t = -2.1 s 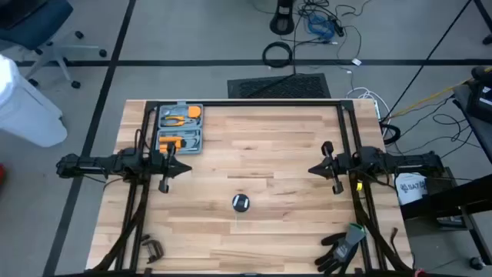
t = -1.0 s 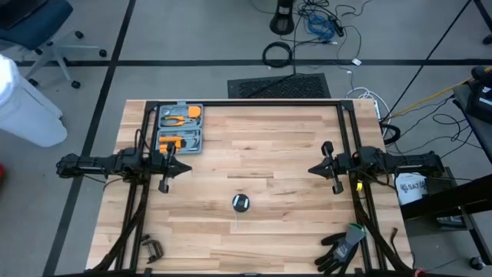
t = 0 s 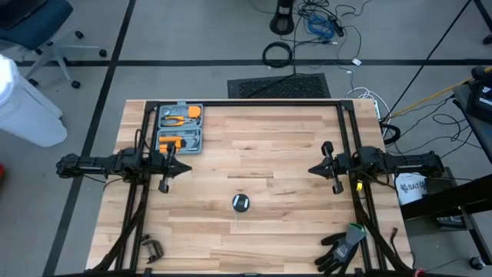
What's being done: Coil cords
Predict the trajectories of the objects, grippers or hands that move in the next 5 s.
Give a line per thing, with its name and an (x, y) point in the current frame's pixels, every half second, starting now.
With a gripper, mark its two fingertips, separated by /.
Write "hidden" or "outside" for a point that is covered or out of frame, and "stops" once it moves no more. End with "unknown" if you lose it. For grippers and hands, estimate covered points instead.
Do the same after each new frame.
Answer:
robot's left gripper: (193, 169)/(192, 169) (193, 169)/(192, 169) (193, 169)/(192, 169) (193, 169)/(192, 169) (193, 169)/(192, 169) (193, 168)/(193, 168) (186, 159)/(186, 160) (183, 162)/(182, 163) (208, 182)/(208, 183) (219, 194)/(218, 195) (220, 202)/(220, 203)
robot's right gripper: (308, 171)/(308, 171) (308, 171)/(308, 171) (308, 171)/(308, 171) (308, 171)/(308, 171) (317, 158)/(317, 158) (322, 142)/(322, 142) (286, 162)/(286, 162) (271, 189)/(271, 189) (257, 204)/(255, 196) (253, 211)/(250, 202) (248, 211)/(244, 204)

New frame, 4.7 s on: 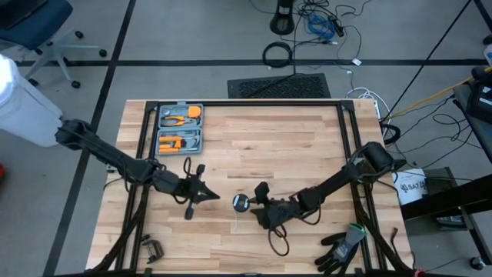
black spool of white cord: (241, 203) (241, 203) (240, 203) (240, 203) (239, 201) (242, 198) (246, 195) (250, 194) (256, 201) (255, 202) (248, 200)
robot's left gripper: (220, 198)/(220, 199) (220, 203)/(220, 204) (223, 204)/(223, 205) (223, 203)/(223, 204) (224, 200)/(224, 200) (225, 188)/(225, 190) (225, 184)/(226, 193) (234, 190)/(236, 202) (239, 192)/(241, 204) (235, 189)/(239, 200) (232, 192)/(235, 202)
robot's right gripper: (249, 210)/(247, 201) (248, 209)/(244, 202) (249, 204)/(245, 199) (247, 202)/(246, 201) (245, 203)/(245, 203) (245, 198)/(245, 198) (255, 190)/(255, 190) (258, 192)/(258, 192) (266, 196)/(266, 196) (260, 195)/(260, 195) (248, 196)/(248, 196)

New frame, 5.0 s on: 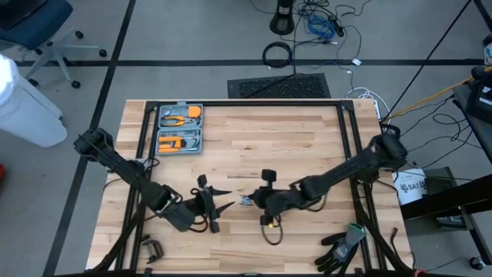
black spool of white cord: (248, 200) (248, 205) (248, 205) (248, 206) (248, 206) (250, 205) (251, 205) (254, 209) (253, 209) (244, 203) (233, 198)
robot's left gripper: (232, 192)/(235, 202) (236, 194)/(238, 203) (240, 195)/(241, 204) (241, 195)/(242, 203) (243, 198)/(243, 202) (243, 200)/(243, 200) (244, 199)/(244, 200) (249, 205)/(249, 205) (249, 207)/(249, 207) (236, 194)/(236, 194) (222, 192)/(222, 192)
robot's right gripper: (248, 196)/(248, 196) (249, 199)/(249, 199) (251, 201)/(251, 201) (251, 201)/(251, 201) (251, 201)/(251, 201) (252, 202)/(252, 202) (257, 201)/(258, 197) (254, 202)/(254, 194) (261, 210)/(260, 201) (258, 210)/(259, 202) (234, 201)/(237, 193)

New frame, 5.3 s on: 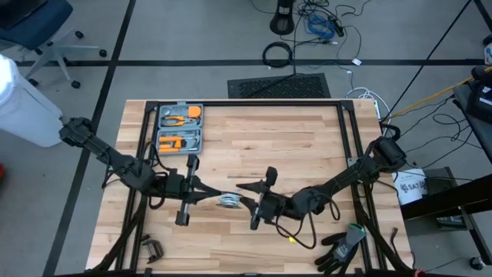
robot's left gripper: (221, 194)/(221, 194) (220, 196)/(220, 196) (220, 196)/(220, 196) (219, 199)/(219, 199) (217, 200)/(216, 200) (223, 184)/(223, 184) (227, 188)/(227, 188) (221, 195)/(221, 195) (224, 195)/(224, 195) stops
robot's right gripper: (233, 194)/(236, 185) (228, 190)/(231, 180) (226, 185)/(227, 185) (234, 203)/(234, 203) (260, 227)/(260, 227) (261, 226)/(261, 226) (244, 196)/(244, 196) (255, 193)/(255, 193) (243, 216)/(246, 206) (242, 216)/(245, 206) (247, 211)/(250, 200)

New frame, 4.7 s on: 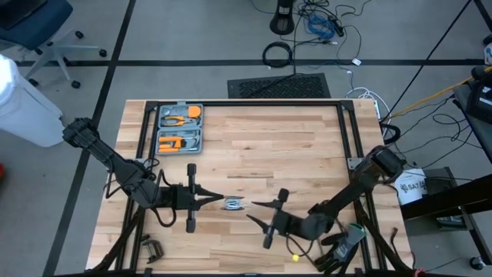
black spool of white cord: (233, 203) (233, 205) (237, 192) (241, 178) (241, 188) (241, 199) (238, 209) (233, 200) (232, 182) (236, 170) (234, 175)
robot's left gripper: (224, 197)/(224, 197) (224, 199)/(224, 199) (223, 191)/(223, 191) (232, 175)/(232, 175) (233, 176)/(233, 176) (230, 194)/(230, 194) (227, 203)/(227, 203) (223, 194)/(223, 194) (223, 179)/(223, 179) (227, 168)/(227, 168) (223, 174)/(223, 175)
robot's right gripper: (247, 214)/(251, 202) (244, 210)/(246, 202) (252, 209)/(252, 209) (239, 210)/(239, 210) (231, 205)/(231, 205) (238, 200)/(238, 200) (248, 205)/(248, 205) (261, 215)/(261, 215) (263, 226)/(263, 226) (238, 215)/(238, 215) (226, 211)/(226, 211)

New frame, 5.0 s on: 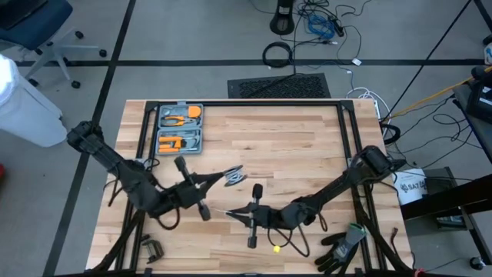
black spool of white cord: (234, 175) (230, 182) (229, 189) (235, 194) (238, 195) (238, 196) (238, 196) (238, 196) (238, 196) (238, 194) (236, 193)
robot's left gripper: (223, 174)/(223, 175) (217, 185)/(217, 185) (216, 186)/(216, 186) (225, 191)/(225, 191) (228, 192)/(228, 192) (228, 192)/(228, 192) (228, 192)/(228, 192) (228, 192)/(228, 192) (228, 192)/(228, 192) (228, 189)/(228, 189) (226, 174)/(226, 174)
robot's right gripper: (226, 211)/(226, 211) (229, 210)/(229, 210) (253, 226)/(254, 219) (251, 219)/(254, 208) (238, 208)/(242, 199) (245, 208)/(245, 208) (248, 212)/(251, 206) (241, 209)/(243, 203) (247, 206)/(247, 206) (260, 209)/(260, 209) (241, 213)/(241, 213)

